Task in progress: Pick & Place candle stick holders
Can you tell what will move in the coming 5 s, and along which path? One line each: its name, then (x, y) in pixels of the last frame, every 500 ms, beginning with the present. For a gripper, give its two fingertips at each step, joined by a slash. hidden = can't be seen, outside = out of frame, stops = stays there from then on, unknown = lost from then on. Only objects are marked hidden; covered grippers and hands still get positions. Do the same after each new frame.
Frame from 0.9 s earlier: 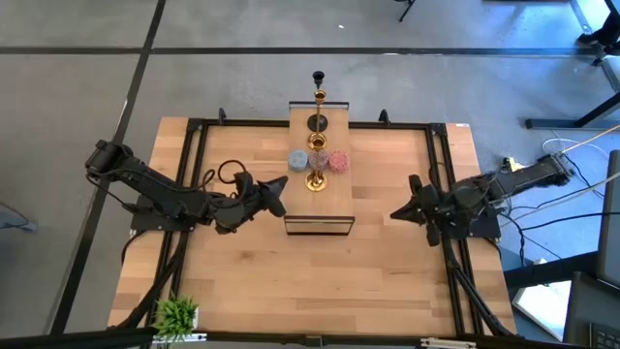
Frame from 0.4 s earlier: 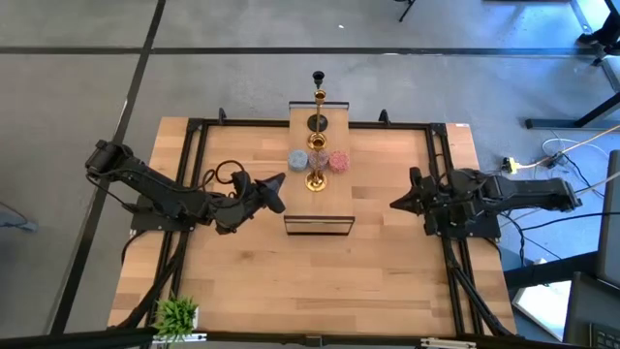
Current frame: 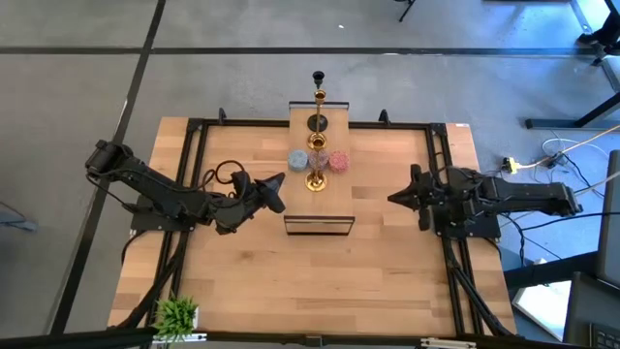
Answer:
robot's left gripper: (285, 174)/(285, 174) (285, 174)/(285, 174) (284, 173)/(284, 173) (284, 173)/(284, 173) (285, 174)/(285, 174) (287, 177)/(287, 177) (301, 192)/(302, 192) (286, 195)/(286, 195) (263, 180)/(263, 180) (250, 185)/(250, 185) (247, 190)/(247, 190)

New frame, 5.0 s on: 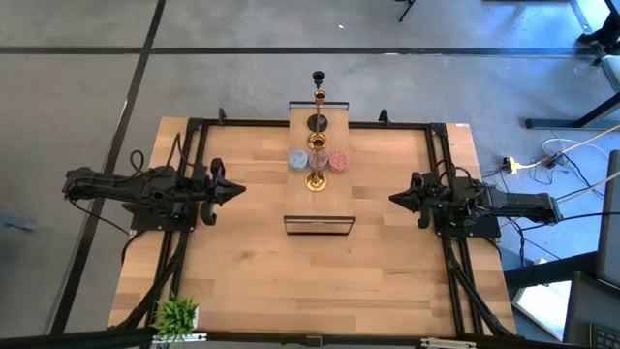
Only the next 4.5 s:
robot's left gripper: (247, 189)/(247, 189) (246, 194)/(246, 194) (248, 199)/(248, 199) stops

